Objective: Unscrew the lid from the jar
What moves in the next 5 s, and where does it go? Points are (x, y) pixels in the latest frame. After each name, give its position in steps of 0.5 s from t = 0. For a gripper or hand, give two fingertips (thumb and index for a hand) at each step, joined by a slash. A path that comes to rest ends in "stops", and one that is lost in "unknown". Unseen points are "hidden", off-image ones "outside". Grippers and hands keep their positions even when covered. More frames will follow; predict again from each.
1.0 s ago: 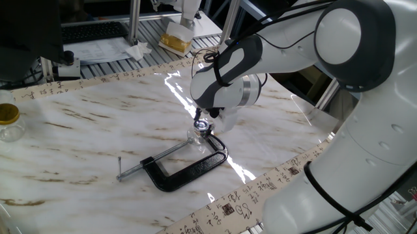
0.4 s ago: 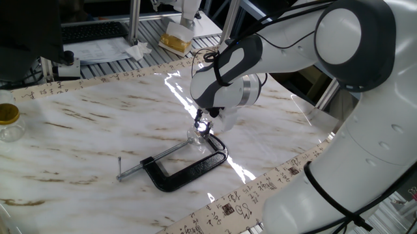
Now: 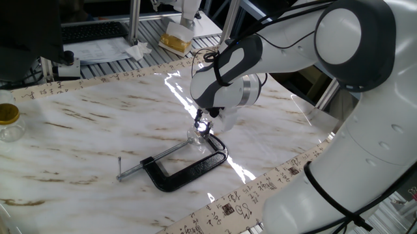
silver jar lid: (203, 126) (201, 127) (200, 127) (199, 127) (198, 128) (197, 128) (196, 128) (195, 127) (194, 126) (193, 121) (191, 115)
robot gripper: (196, 124)/(207, 133) (194, 125)/(206, 133) (192, 125)/(205, 134) (191, 125)/(205, 134) (189, 127)/(204, 133) (188, 128)/(204, 132) (187, 129)/(204, 131) (186, 130)/(203, 129) (186, 129)/(202, 126) (185, 125)/(200, 121) (182, 119)/(198, 115)

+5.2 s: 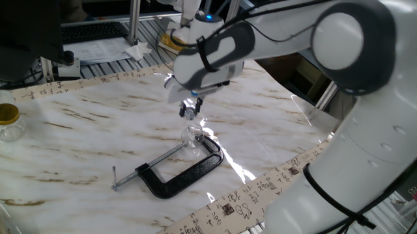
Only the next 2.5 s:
silver jar lid: (190, 113) (184, 107) (183, 109) (183, 114) (182, 118) (178, 125)
robot gripper: (181, 116)/(197, 112) (176, 109)/(191, 106) (173, 109)/(191, 105) (170, 110)/(193, 105) stops
human hand: outside outside outside outside (83, 5)/(82, 11) (99, 16)/(96, 22)

